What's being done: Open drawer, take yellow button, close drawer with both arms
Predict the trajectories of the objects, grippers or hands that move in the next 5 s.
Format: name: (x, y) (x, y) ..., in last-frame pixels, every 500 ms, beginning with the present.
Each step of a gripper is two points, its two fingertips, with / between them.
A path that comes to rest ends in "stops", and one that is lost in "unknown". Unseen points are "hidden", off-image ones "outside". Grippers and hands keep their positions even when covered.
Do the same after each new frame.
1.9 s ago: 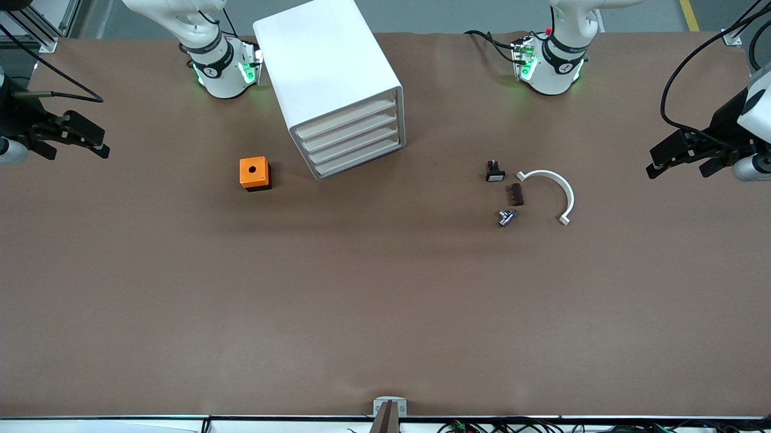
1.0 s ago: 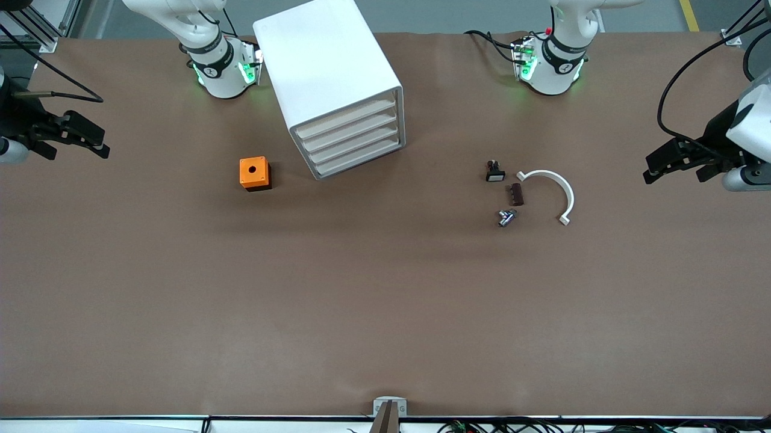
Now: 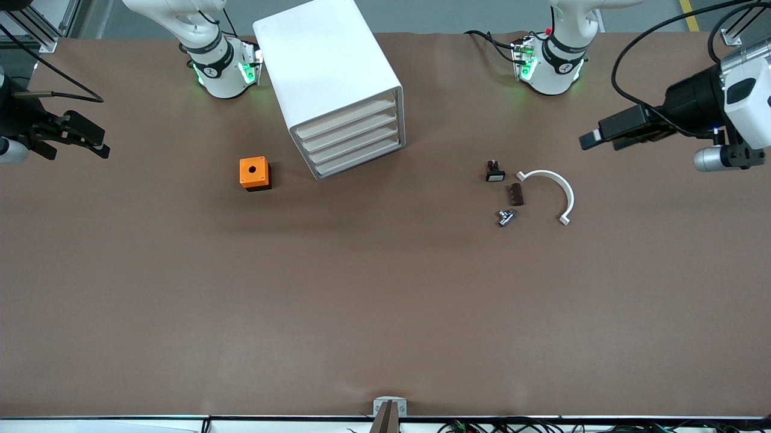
robot's left gripper: (581, 145)/(611, 145) (511, 137)/(530, 123) (432, 172)/(451, 137) (388, 195)/(403, 154) (383, 206)/(387, 168) (387, 185)/(387, 154) (393, 158)/(391, 137) (388, 139)/(386, 125) (382, 127)/(381, 114) (381, 111)/(380, 98) (380, 103)/(379, 96)
robot's right gripper: (57, 155)/(106, 153) (58, 155)/(107, 154) (60, 155)/(109, 153) (60, 155)/(109, 153) (59, 155)/(108, 153) (59, 155)/(108, 154) (56, 155)/(106, 154) (73, 175)/(120, 174) (86, 190)/(132, 190) (149, 176)/(191, 186) (219, 150)/(256, 169)

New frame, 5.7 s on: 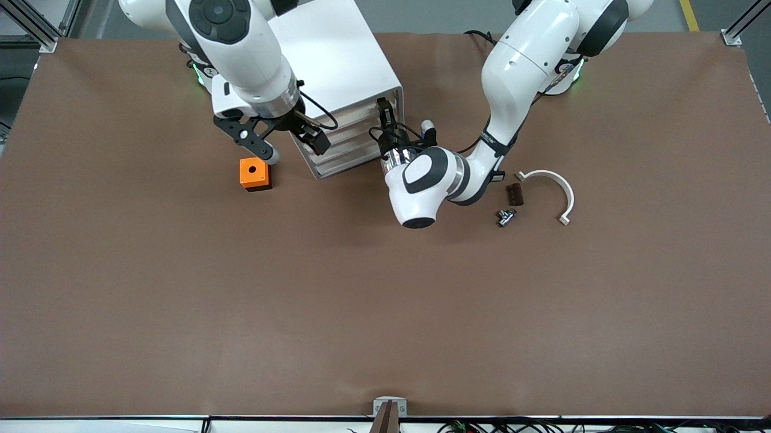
white cabinet drawer: (329, 71) (338, 94) (346, 112) (349, 120) stops
yellow push button: hidden (367, 112) (380, 130) (381, 140) (383, 142) (382, 142) (345, 157) (296, 177) (176, 234) (135, 267) (150, 284)
robot's left gripper: (380, 100)/(380, 98) (389, 119)/(389, 116) (401, 143)/(401, 140) (407, 153)/(407, 149) (411, 172)/(410, 152) (408, 187)/(420, 157) (410, 201)/(430, 169) (399, 215)/(420, 183) (385, 217)/(411, 190) (384, 218)/(413, 195) (368, 209)/(399, 190)
robot's right gripper: (286, 126)/(319, 149) (309, 125)/(339, 149) (334, 119)/(363, 143) (364, 119)/(390, 143) (374, 122)/(397, 146) (382, 124)/(399, 141) (384, 131)/(393, 140) (299, 161)/(311, 168) (174, 219)/(188, 223) (137, 255)/(149, 257) (150, 274)/(162, 275)

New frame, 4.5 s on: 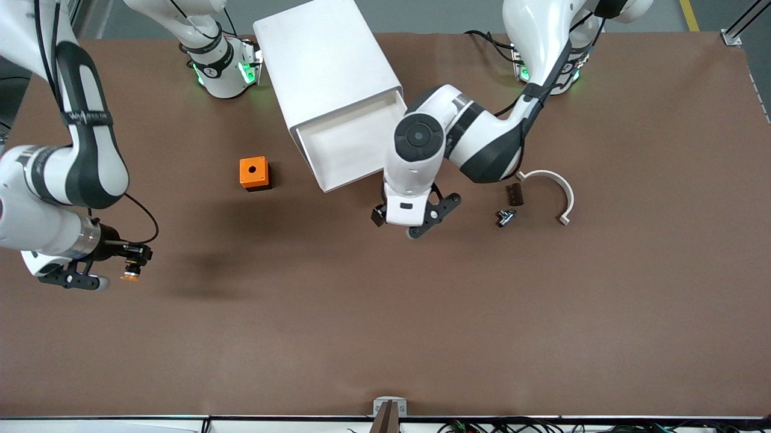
white cabinet drawer: (349, 120) (349, 120) (349, 120) (347, 114) (339, 98) (334, 84) (330, 73) stops
yellow push button: (134, 266) (149, 283) (157, 289) stops
robot's left gripper: (385, 219)/(414, 196) (369, 210)/(400, 190) (361, 198)/(392, 180) (350, 184)/(382, 168) (340, 169)/(372, 155) (333, 157)/(364, 142) (328, 144)/(357, 128) (327, 141)/(356, 124) (326, 143)/(355, 125) (344, 165)/(373, 143) (419, 161)/(455, 144)
robot's right gripper: (136, 254)/(148, 255) (150, 273)/(161, 274) (157, 280)/(168, 281) (155, 283)/(175, 286) (134, 271)/(167, 274) (90, 215)/(132, 217) (83, 201)/(128, 202) (60, 197)/(108, 198) (62, 182)/(109, 183) (57, 154)/(105, 155) (62, 139)/(109, 139)

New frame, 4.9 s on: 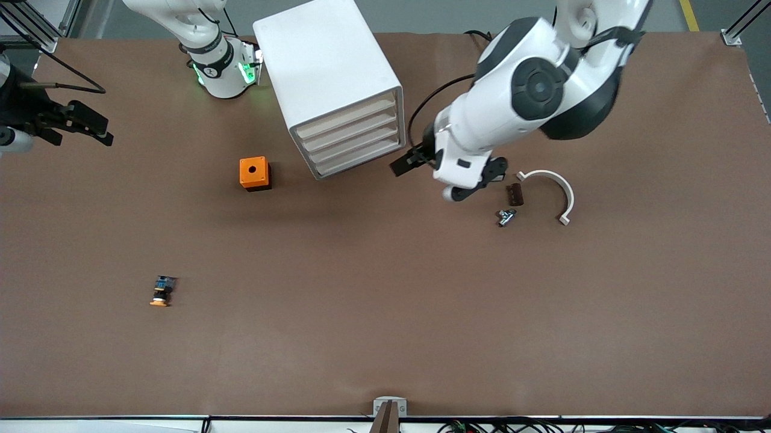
robot's left gripper: (398, 167)/(432, 147) (513, 147)/(557, 141) (587, 161)/(633, 155) (615, 166)/(660, 161) (641, 177)/(685, 173) (650, 191)/(694, 186) (657, 179)/(704, 175) (666, 173)/(714, 169) (669, 176)/(718, 172) (666, 185)/(716, 183) (663, 187)/(713, 185)

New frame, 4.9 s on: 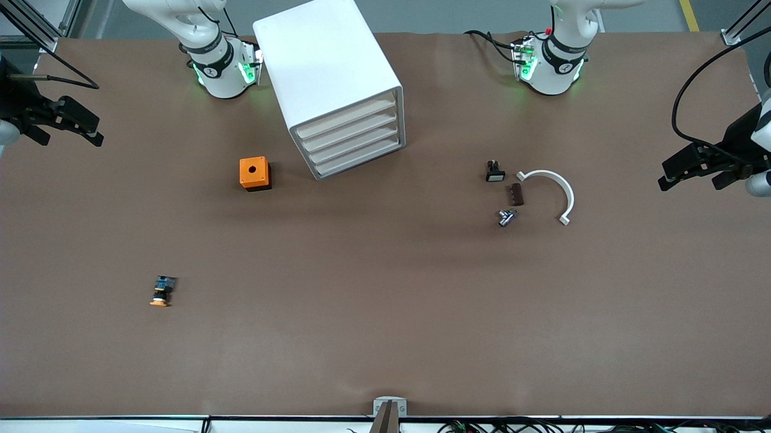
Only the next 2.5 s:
robot's left gripper: (663, 187)/(712, 185) (661, 185)/(711, 186) (659, 179)/(709, 180) (659, 171)/(710, 172) stops

